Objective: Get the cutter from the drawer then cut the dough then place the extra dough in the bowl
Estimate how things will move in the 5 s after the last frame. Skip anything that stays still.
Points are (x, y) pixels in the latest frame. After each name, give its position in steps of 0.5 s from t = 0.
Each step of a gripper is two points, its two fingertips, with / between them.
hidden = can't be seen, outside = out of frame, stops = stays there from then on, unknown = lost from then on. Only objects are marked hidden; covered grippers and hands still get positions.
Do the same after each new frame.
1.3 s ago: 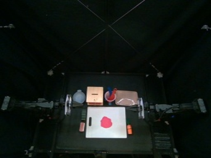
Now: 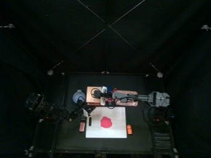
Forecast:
left gripper: (90, 105)/(96, 108) (87, 106)/(93, 108) (88, 106)/(94, 108) (91, 106)/(95, 108) (93, 106)/(96, 107) (93, 105)/(96, 106) (94, 104)/(96, 105) (94, 104)/(96, 105) (95, 106)/(96, 106) (94, 106)/(95, 107) (94, 107)/(95, 108)
right gripper: (101, 102)/(102, 92) (96, 101)/(96, 91) (95, 98)/(95, 95) stops

